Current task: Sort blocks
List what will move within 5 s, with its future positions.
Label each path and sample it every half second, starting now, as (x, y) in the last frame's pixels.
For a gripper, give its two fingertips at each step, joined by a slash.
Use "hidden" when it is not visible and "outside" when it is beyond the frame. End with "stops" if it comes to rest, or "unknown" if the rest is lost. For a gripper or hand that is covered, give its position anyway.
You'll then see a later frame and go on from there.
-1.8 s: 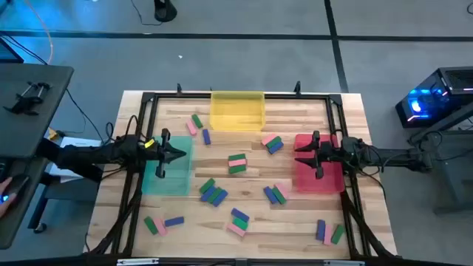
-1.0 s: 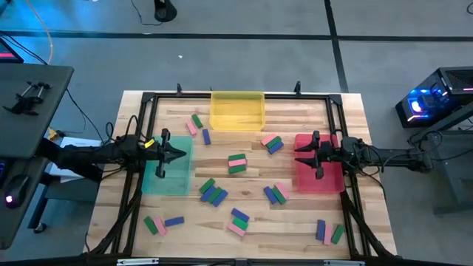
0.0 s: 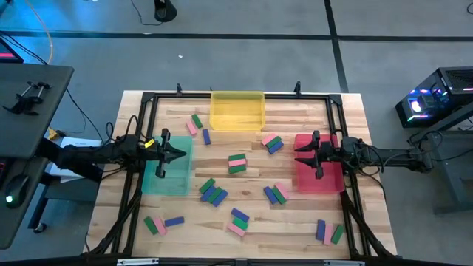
blue block: (270, 195) (270, 195) (270, 195) (270, 195) (270, 195) hidden hidden hidden (291, 164) (308, 162) (312, 164)
robot's right gripper: (294, 158)/(294, 151) (299, 150)/(297, 145) (321, 162)/(314, 156) (291, 179)/(289, 172) (270, 194)/(272, 181) (265, 194)/(270, 183) (267, 193)/(270, 186) (263, 189)/(264, 186) (287, 160)/(290, 157) (307, 154)/(310, 153) (306, 156)/(314, 153)

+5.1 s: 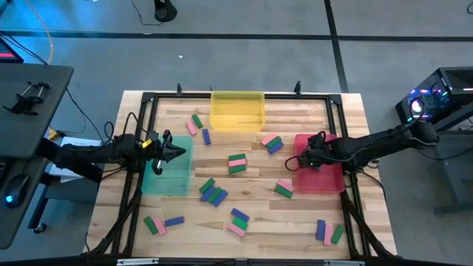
pink block: (236, 229) (236, 229) (236, 229) (236, 229) (236, 229) (236, 229) (236, 229) (225, 210) (210, 183) hidden hidden
robot's left gripper: (186, 152)/(186, 152) (180, 147)/(180, 147) (198, 165)/(198, 165) (215, 202)/(215, 202) (226, 216)/(224, 224) (231, 220)/(227, 230) (234, 223)/(231, 231) (226, 222)/(225, 226) (197, 169)/(198, 172) (168, 167)/(170, 169) (160, 169)/(167, 174)
robot's right gripper: (305, 155)/(313, 152) (287, 148)/(292, 143) (269, 173)/(273, 164) (266, 177)/(270, 169) (265, 188)/(267, 179) stops

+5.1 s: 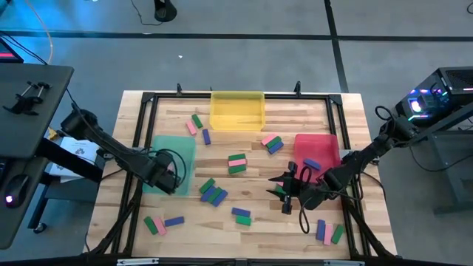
robot's left gripper: (159, 168)/(167, 174) (199, 164)/(204, 171) (235, 174)/(238, 182) (237, 168)/(240, 175) (227, 160)/(230, 164) (231, 158)/(234, 162) (230, 150)/(233, 154) (229, 149)/(233, 157) (229, 145)/(234, 152) (232, 149)/(235, 156) (236, 153)/(237, 156)

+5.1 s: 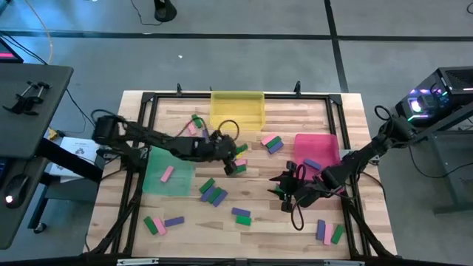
green block: (240, 149) (234, 110) (232, 115) stops
blue block: (276, 147) (276, 147) (276, 147) (276, 147) (276, 147) hidden hidden hidden hidden (268, 160) hidden
robot's left gripper: (237, 148)/(239, 151) (231, 112)/(233, 114) (229, 116)/(232, 119) (228, 104)/(234, 110) (236, 139)/(240, 148) (235, 169)/(238, 179) stops
robot's right gripper: (268, 189)/(269, 180) (267, 188)/(269, 180) (267, 188)/(269, 180) (267, 188)/(269, 180) (268, 188)/(270, 179) (270, 166)/(273, 158) (272, 155)/(276, 147) (264, 170)/(264, 162) (266, 169)/(265, 161) (262, 164)/(262, 161) (301, 153)/(303, 151)

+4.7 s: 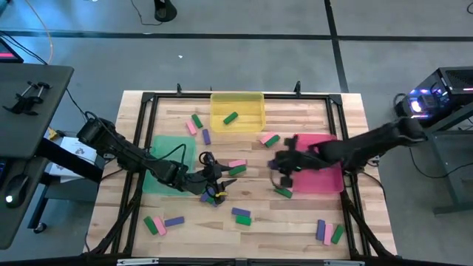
blue block: (276, 163) hidden hidden hidden hidden (316, 154) stops
blue block: (321, 230) (321, 230) (321, 230) (321, 230) (321, 230) (318, 229) (304, 224) (290, 219) (282, 216) stops
pink block: (328, 234) (328, 234) (328, 234) (328, 234) (328, 234) (325, 233) (311, 229) (296, 225) (288, 222) (288, 222) (284, 219)
robot's right gripper: (272, 165)/(272, 162) (309, 151)/(311, 149) (313, 152)/(316, 149) (307, 155)/(313, 150) (295, 173)/(298, 168) (323, 235)/(325, 232) (328, 246)/(330, 243) (296, 232)/(297, 229) (285, 230)/(284, 226) (293, 223)/(289, 212) (292, 223)/(290, 218)

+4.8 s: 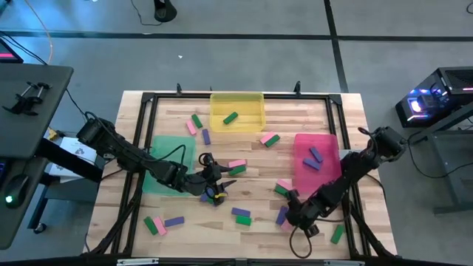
pink block: (288, 222) (278, 215) (269, 207) (259, 199) (240, 189) hidden hidden hidden (177, 155) hidden (177, 155)
robot's left gripper: (233, 171)/(236, 181) (239, 177)/(241, 187) (257, 195)/(256, 207) (261, 196)/(260, 207) (250, 190)/(251, 194) (192, 138)/(195, 141) (177, 150)/(180, 152) (174, 149)/(181, 154) (203, 139)/(208, 144) (218, 137)/(221, 140) (219, 145)/(221, 147)
robot's right gripper: (294, 224)/(289, 215) (287, 219)/(286, 216) (264, 198)/(264, 194) (259, 199)/(259, 195) (259, 204)/(260, 191) stops

